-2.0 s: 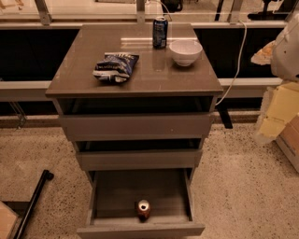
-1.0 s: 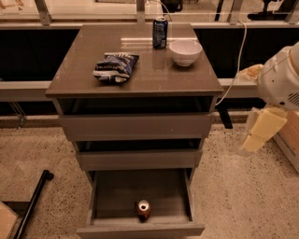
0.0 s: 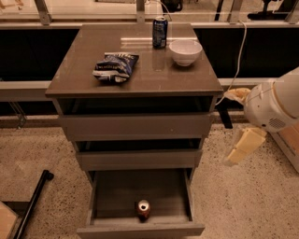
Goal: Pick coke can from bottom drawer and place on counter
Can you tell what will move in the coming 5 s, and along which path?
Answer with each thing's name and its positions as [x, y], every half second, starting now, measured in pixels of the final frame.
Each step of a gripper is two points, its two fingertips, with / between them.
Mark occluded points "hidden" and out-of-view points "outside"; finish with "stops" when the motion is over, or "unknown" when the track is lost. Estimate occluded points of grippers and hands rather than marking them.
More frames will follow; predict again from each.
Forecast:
robot gripper: [224, 94]/[225, 164] [209, 116]/[210, 179] [197, 137]/[201, 192] [190, 148]/[191, 200] [184, 158]/[181, 208] [178, 168]/[173, 214] [173, 175]/[167, 218] [166, 178]/[159, 219] [160, 181]/[150, 221] [155, 183]/[146, 220] [151, 185]/[141, 220]

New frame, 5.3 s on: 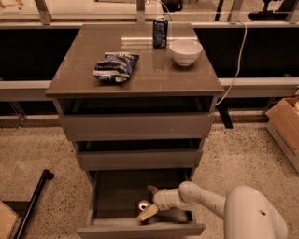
robot gripper: [148, 186]/[138, 220] [142, 192]/[136, 215] [137, 198]/[134, 210] [138, 197]/[135, 208] [138, 196]/[135, 207] [138, 196]/[135, 207] [140, 194]/[135, 212] [144, 190]/[136, 220] [145, 189]/[135, 222] [141, 196]/[135, 214] [141, 196]/[137, 210]

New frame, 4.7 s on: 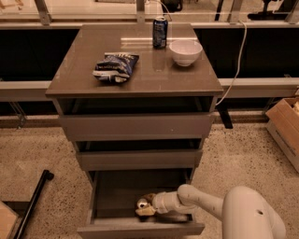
red coke can: [143, 208] [146, 205] [148, 194] [143, 192] [141, 190] [141, 188] [142, 186] [146, 165] [149, 140] [143, 116] [142, 109]
robot gripper: [139, 198]/[135, 211] [142, 195]/[138, 209] [145, 183]/[140, 199] [140, 180]/[134, 199] [137, 178]/[132, 198] [136, 176]/[133, 198] [135, 175]/[134, 197] [138, 154]/[139, 176] [140, 128]/[141, 151] [134, 103]/[134, 130] [131, 96]/[132, 123]

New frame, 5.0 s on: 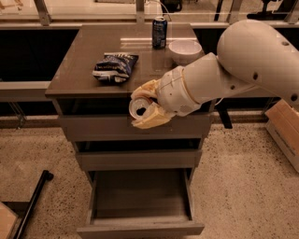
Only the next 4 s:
red coke can: [142, 109] [145, 91] [154, 66] [156, 64] [162, 60] [166, 56] stops
robot gripper: [131, 96]/[132, 123] [135, 77]/[135, 102] [145, 49]/[142, 72] [147, 46]/[144, 68] [154, 43]/[150, 63] [159, 39]/[154, 57] [157, 39]/[152, 54] [157, 40]/[153, 53] [158, 41]/[153, 52]

